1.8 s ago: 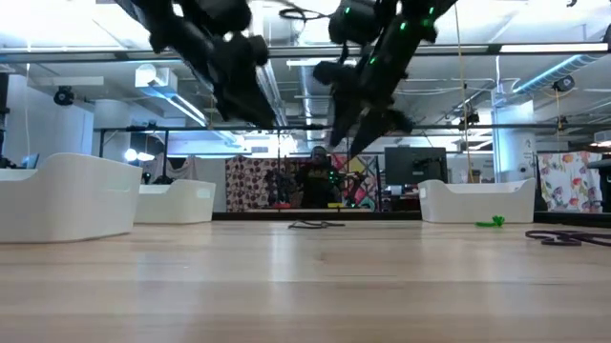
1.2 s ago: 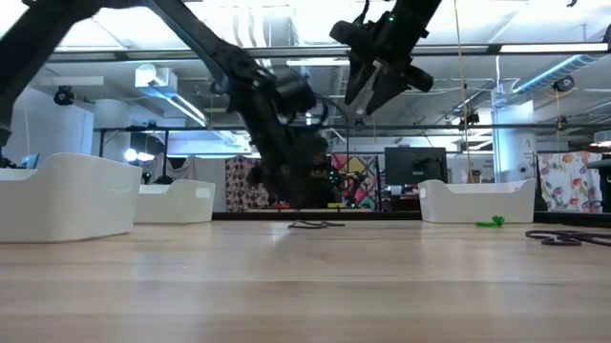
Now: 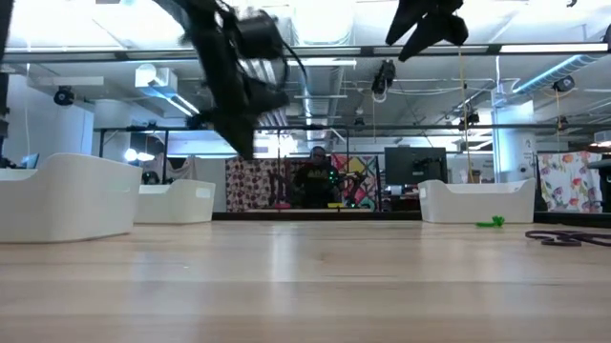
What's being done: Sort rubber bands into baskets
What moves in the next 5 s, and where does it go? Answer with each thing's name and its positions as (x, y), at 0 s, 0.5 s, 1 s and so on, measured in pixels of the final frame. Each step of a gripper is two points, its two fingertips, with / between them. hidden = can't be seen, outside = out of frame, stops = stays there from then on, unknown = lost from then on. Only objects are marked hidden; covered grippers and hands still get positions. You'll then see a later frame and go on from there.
dark rubber band: (256, 177) (184, 168) (155, 177) hidden hidden hidden hidden hidden hidden hidden hidden
dark purple rubber band: (571, 238) (571, 238) (571, 238) (571, 238) (571, 238) (571, 238) (477, 201) (284, 175) (323, 186) (335, 183) (333, 164)
dark purple rubber band: (575, 238) (575, 238) (575, 238) (575, 238) (575, 238) (575, 238) (541, 235) (305, 229) (299, 226) (312, 227) (318, 222)
robot's left gripper: (249, 156)/(249, 156) (164, 128)/(164, 128) (157, 167)/(157, 167) (145, 166)/(153, 169) (193, 106)/(206, 98) (217, 90)/(223, 87) (212, 72)/(206, 61) (170, 39)/(160, 14) (196, 44)/(193, 20) (228, 62)/(229, 41) (160, 71)/(161, 57)
robot's right gripper: (389, 46)/(400, 59) (416, 34)/(424, 51) (428, 8)/(438, 32) (459, 83)/(470, 97) (540, 203)/(560, 205) (550, 251)/(565, 247) (428, 175)/(428, 175) (279, 118)/(279, 118) (323, 132)/(323, 132) (346, 122)/(346, 122) (328, 106)/(328, 106)

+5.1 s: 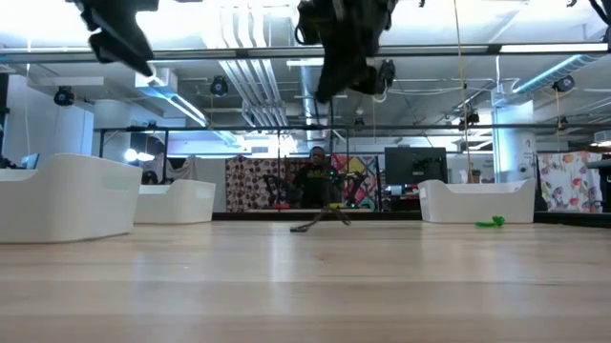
dark purple rubber band: (332, 160) (319, 149) (312, 149) (326, 190) (337, 221) (342, 232) (342, 232) (342, 232) (321, 215) (288, 199) (212, 182)
dark purple rubber band: (319, 221) (297, 235) (280, 247) stops
robot's left gripper: (149, 75)/(150, 61) (156, 71)/(158, 52) (169, 77)/(172, 63) (195, 68)/(200, 54) (259, 81)/(265, 64) (296, 141)/(303, 127) (327, 187)/(339, 181) (334, 228)/(349, 223) (325, 234)/(325, 234) (277, 152)/(277, 152) (193, 117)/(193, 117)
robot's right gripper: (322, 96)/(322, 96) (312, 1)/(312, 2) (288, 103)/(288, 103) (305, 164)/(305, 164) (324, 157)/(336, 169) (409, 117)/(420, 126) (416, 48)/(426, 62) (444, 58)/(445, 68) (432, 38)/(432, 49) (430, 22)/(430, 36) (409, 9)/(414, 27)

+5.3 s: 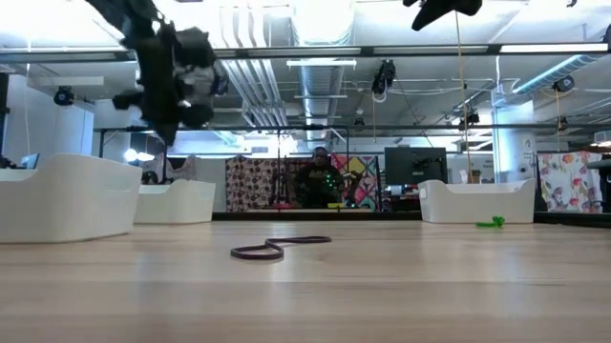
dark purple rubber band: (166, 171) (157, 186) hidden hidden hidden hidden hidden hidden hidden hidden hidden
dark purple rubber band: (280, 247) (280, 247) (280, 247) (280, 247) (280, 247) (279, 246) (275, 244) (236, 218) (195, 173) (183, 170) hidden
robot's left gripper: (168, 145)/(168, 145) (152, 174)/(153, 174) (159, 175)/(170, 178) (223, 127)/(240, 116) (250, 184)/(277, 173) (266, 245)/(294, 249) (259, 257)/(260, 258) (230, 201)/(230, 201) (196, 146)/(196, 146) (181, 145)/(181, 145) (177, 187)/(177, 187)
robot's right gripper: (407, 8)/(414, 28) (389, 2)/(400, 23) (406, 21)/(415, 42) (415, 34)/(418, 52) (423, 24)/(426, 46) (419, 22)/(428, 47) (418, 32)/(438, 59) (400, 32)/(420, 62) (344, 68)/(357, 86) (342, 100)/(352, 108) (346, 109)/(357, 115)

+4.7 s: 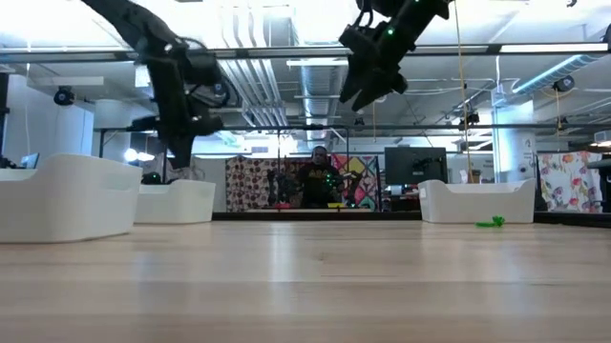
green rubber band: (491, 222) (491, 222) (491, 222) (491, 222) (491, 222) (478, 220) (405, 192) (312, 189) (274, 232) (274, 232) (257, 229)
robot's left gripper: (184, 164)/(184, 164) (170, 188)/(174, 188) (186, 142)/(205, 134) (219, 77)/(232, 47) (235, 53)/(249, 8) (235, 46)/outside (197, 35)/outside (194, 72)/(187, 26) (209, 144)/(209, 121) (255, 193)/(267, 180) (275, 247)/(292, 252)
robot's right gripper: (342, 102)/(353, 109) (343, 128)/(357, 131) (376, 148)/(395, 146) (458, 175)/(483, 165) (492, 228)/(526, 221) (484, 231)/(497, 229) (406, 194)/(406, 195) (315, 196)/(315, 196) (289, 220)/(290, 219) (345, 104)/(337, 115) (396, 48)/(387, 64)

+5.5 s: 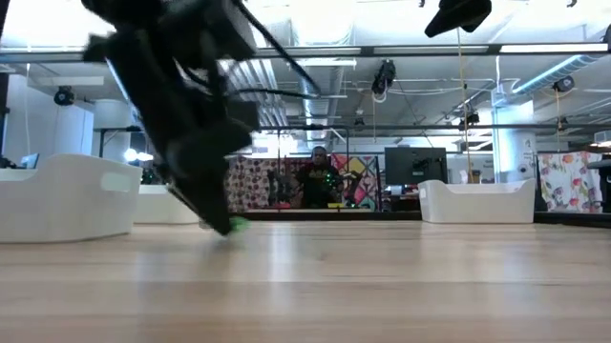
green rubber band: (232, 226) (132, 93) (10, 174) hidden hidden hidden hidden (18, 115) hidden hidden hidden
robot's left gripper: (229, 230)/(229, 230) (123, 96)/(123, 96) (30, 192)/(30, 192) (17, 180)/(23, 183) outside outside outside outside (26, 193)/(26, 193) (45, 173)/(51, 179) outside
robot's right gripper: (441, 12)/(429, 33) (472, 18)/(447, 45) outside/(508, 2) outside outside outside outside outside outside outside outside

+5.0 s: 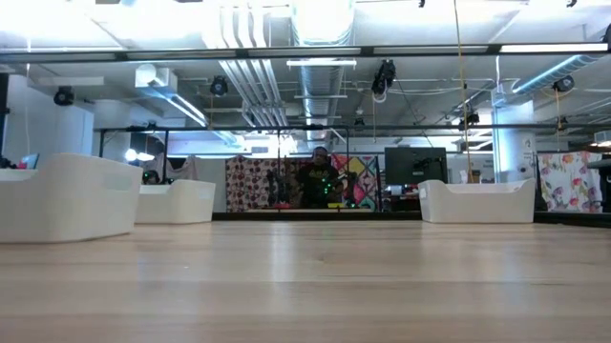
orange rubber band: hidden hidden (36, 130) (101, 150) (209, 184) (317, 218) (359, 232) (357, 234) (367, 210) (412, 176) (451, 182)
robot's left gripper: outside outside outside (303, 90)/(303, 90) (391, 181)/(391, 181) (342, 179)/(351, 175) (235, 137)/(248, 125) (146, 138)/(149, 126) (110, 127)/(107, 114) (101, 128)/(97, 117) (89, 127)/(83, 114)
robot's right gripper: outside outside outside outside outside (476, 147)/(460, 152) (379, 186)/(370, 186) (353, 247)/(347, 241) (360, 234)/(360, 233) (419, 153)/(419, 153) (454, 196)/(455, 196)

